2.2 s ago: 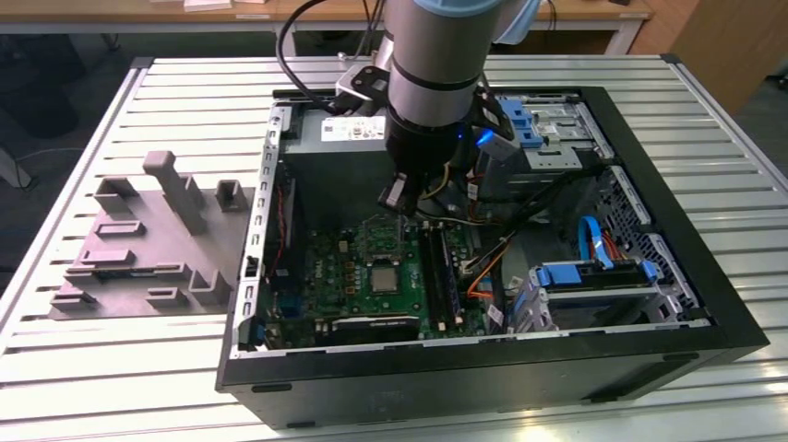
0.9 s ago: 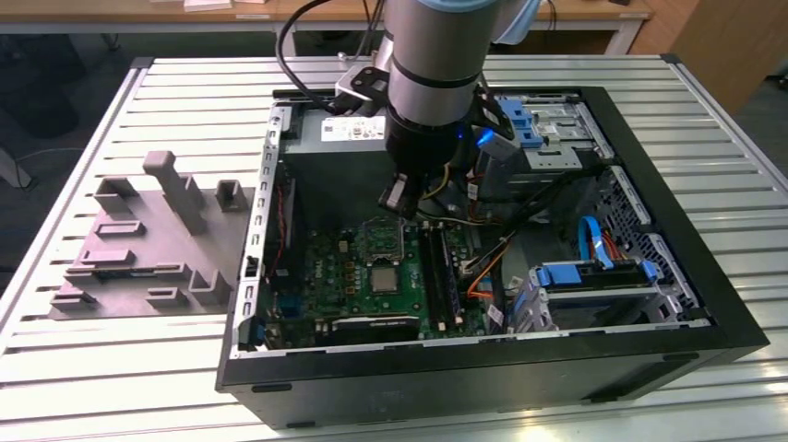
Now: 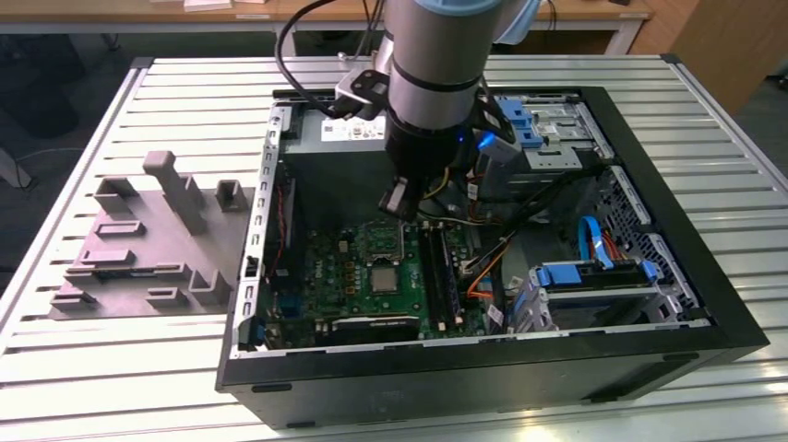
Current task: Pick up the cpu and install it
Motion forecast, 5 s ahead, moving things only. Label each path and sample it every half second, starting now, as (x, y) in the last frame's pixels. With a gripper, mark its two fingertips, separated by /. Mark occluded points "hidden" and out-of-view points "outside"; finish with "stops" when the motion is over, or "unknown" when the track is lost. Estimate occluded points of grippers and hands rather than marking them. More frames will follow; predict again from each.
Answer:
gripper: (412, 221)/(411, 222) (412, 224)/(412, 224) (412, 227)/(412, 227) (412, 230)/(412, 230) (413, 232)/(413, 232) stops

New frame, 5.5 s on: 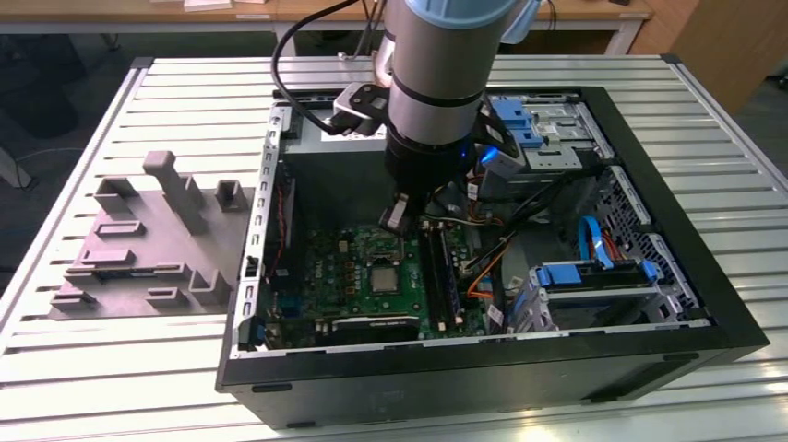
metal CPU socket load plate: (382, 248) (382, 256) (383, 265) (384, 273) (384, 280) stops

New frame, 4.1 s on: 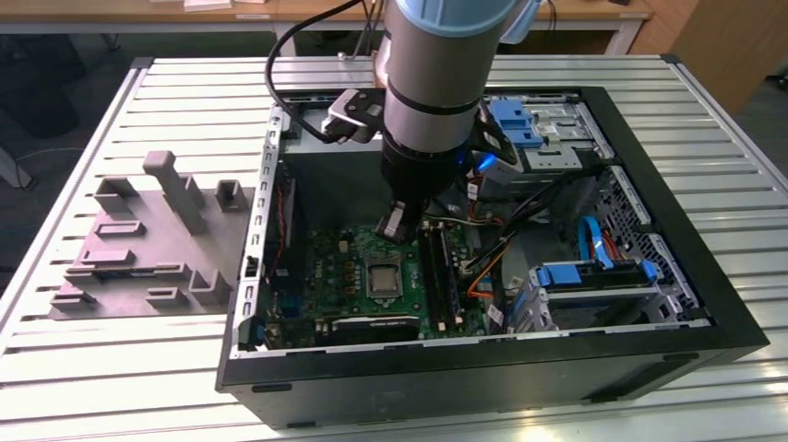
gripper: (410, 244)/(410, 245) (411, 244)/(411, 245) (411, 242)/(411, 242) (414, 240)/(414, 240) (417, 238)/(417, 238) (419, 236)/(419, 236) (421, 234)/(421, 234) (422, 230)/(422, 231) stops

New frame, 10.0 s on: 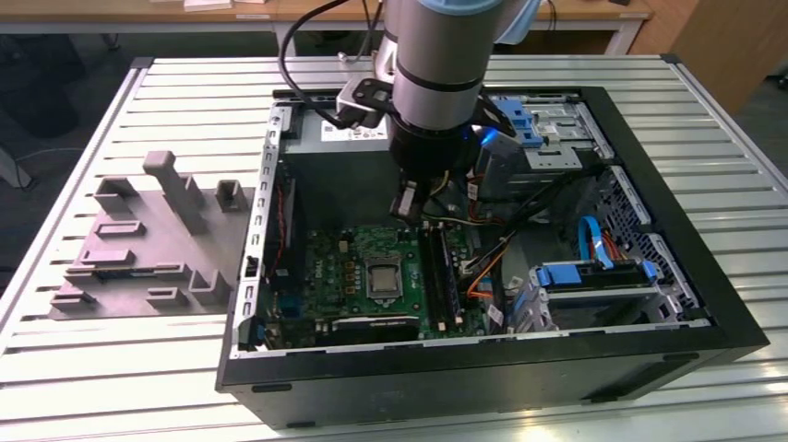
gripper: (415, 226)/(415, 226) (416, 229)/(416, 230) (415, 231)/(415, 231) (414, 233)/(414, 234) (415, 235)/(415, 235) (415, 237)/(415, 237) (415, 239)/(415, 239) stops

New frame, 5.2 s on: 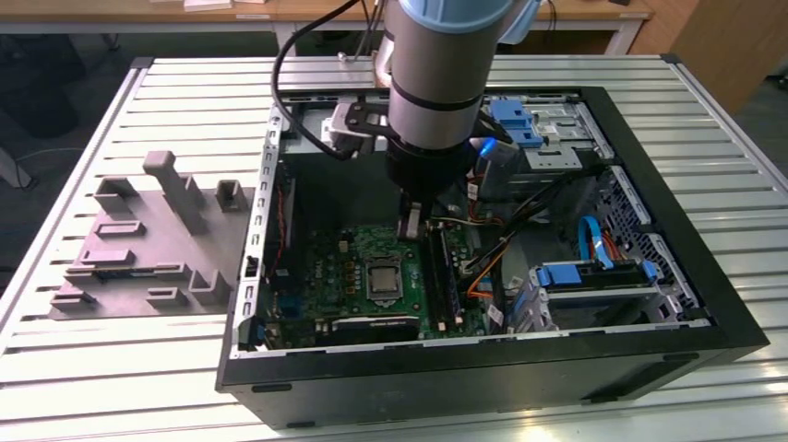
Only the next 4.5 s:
gripper: (415, 244)/(415, 245) (415, 246)/(415, 246) (415, 247)/(415, 247) (415, 249)/(415, 249) (416, 252)/(416, 252) (416, 255)/(415, 256) (416, 260)/(416, 260) (416, 264)/(416, 264) (416, 268)/(416, 269) (417, 271)/(417, 272)

